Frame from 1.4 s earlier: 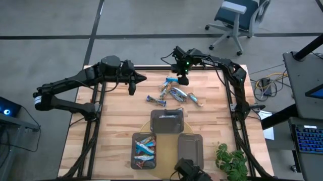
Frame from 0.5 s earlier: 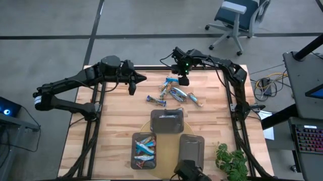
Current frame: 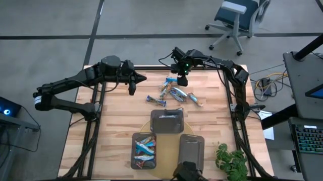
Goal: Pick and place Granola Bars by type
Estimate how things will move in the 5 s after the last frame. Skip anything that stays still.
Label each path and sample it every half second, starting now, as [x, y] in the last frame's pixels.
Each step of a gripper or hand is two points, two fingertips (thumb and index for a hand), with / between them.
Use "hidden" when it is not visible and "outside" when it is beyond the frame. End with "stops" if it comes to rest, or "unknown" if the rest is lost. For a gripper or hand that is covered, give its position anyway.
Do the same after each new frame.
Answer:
hand on the right: outside outside outside [192, 179]/[188, 171] [192, 179]/[189, 170] [194, 179]/[193, 172] [200, 179]/[200, 173] outside outside [196, 179]/[193, 171] outside
robot's right gripper: [178, 82]/[178, 76] [174, 77]/[174, 71] [172, 77]/[172, 71] [171, 83]/[171, 77] [172, 83]/[172, 77] [172, 79]/[172, 72] [180, 82]/[180, 76] [185, 82]/[185, 76] [181, 82]/[180, 76] [172, 78]/[173, 72] [174, 78]/[175, 72]

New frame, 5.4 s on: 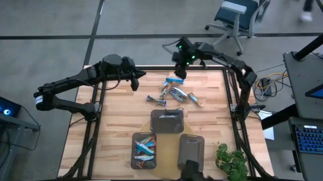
robot's left gripper: [146, 72]/[146, 72] [151, 70]/[152, 73] [154, 64]/[156, 69] [161, 68]/[163, 73] [165, 74]/[166, 79] [166, 76]/[168, 80] [165, 76]/[168, 79] [166, 76]/[169, 79] stops
robot's right gripper: [174, 73]/[175, 67] [183, 64]/[184, 58] [193, 70]/[195, 64] [196, 73]/[198, 68] [196, 72]/[198, 66] [195, 71]/[197, 65] [195, 70]/[197, 64] [195, 70]/[197, 64] [195, 68]/[197, 61] stops

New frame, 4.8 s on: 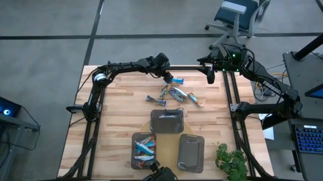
robot's left gripper: [166, 74]/[170, 77] [166, 74]/[170, 77] [165, 77]/[168, 80] [170, 71]/[172, 76] [165, 89]/[167, 94] [164, 88]/[167, 92] [164, 85]/[167, 89] [166, 82]/[170, 84] [167, 78]/[171, 81] [169, 77]/[173, 81] [161, 78]/[164, 82]
robot's right gripper: [195, 68]/[197, 61] [195, 68]/[197, 61] [195, 68]/[197, 61] [195, 68]/[197, 61] [194, 69]/[196, 62] [194, 69]/[196, 63] [194, 69]/[196, 63] [194, 69]/[196, 63] [194, 69]/[196, 63] [195, 71]/[197, 65] [197, 74]/[200, 69]

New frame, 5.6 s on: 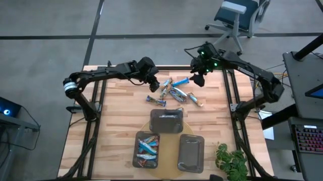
hand on the right: outside outside [218, 180]/[216, 174] [219, 180]/[217, 175] [217, 180]/[215, 174] [213, 179]/[209, 171] [209, 179]/[204, 170] [207, 179]/[202, 169] [207, 179]/[203, 170] [207, 179]/[203, 171] [208, 180]/[205, 172]
robot's left gripper: [156, 79]/[159, 83] [152, 72]/[155, 76] [150, 74]/[153, 78] stops
robot's right gripper: [189, 79]/[190, 74] [188, 76]/[187, 70] [190, 79]/[190, 73] [193, 83]/[193, 78] [192, 84]/[191, 79] [190, 86]/[189, 80] [186, 84]/[184, 78] [184, 83]/[183, 77] [184, 82]/[183, 76] [186, 84]/[185, 78] [186, 85]/[184, 80]

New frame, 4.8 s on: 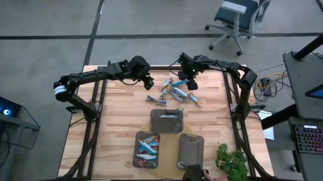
robot's right gripper: [186, 85]/[185, 79] [186, 85]/[184, 80] [189, 88]/[188, 82] [190, 91]/[190, 85] [188, 84]/[187, 79] [189, 86]/[190, 80] [189, 82]/[192, 77] [190, 84]/[195, 82] [189, 80]/[192, 80] stops

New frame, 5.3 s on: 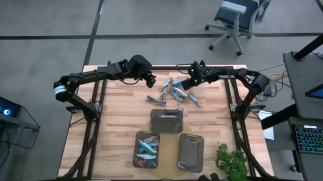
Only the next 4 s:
blue granola bar: [180, 82] [180, 82] [179, 81] [176, 80] [175, 78] stops
robot's right gripper: [187, 84]/[187, 84] [185, 87]/[185, 87] [181, 81]/[181, 81] [180, 83]/[180, 83] [177, 80]/[177, 80] [178, 82]/[178, 82] [182, 80]/[182, 80] [186, 89]/[186, 89] [188, 102]/[188, 102]

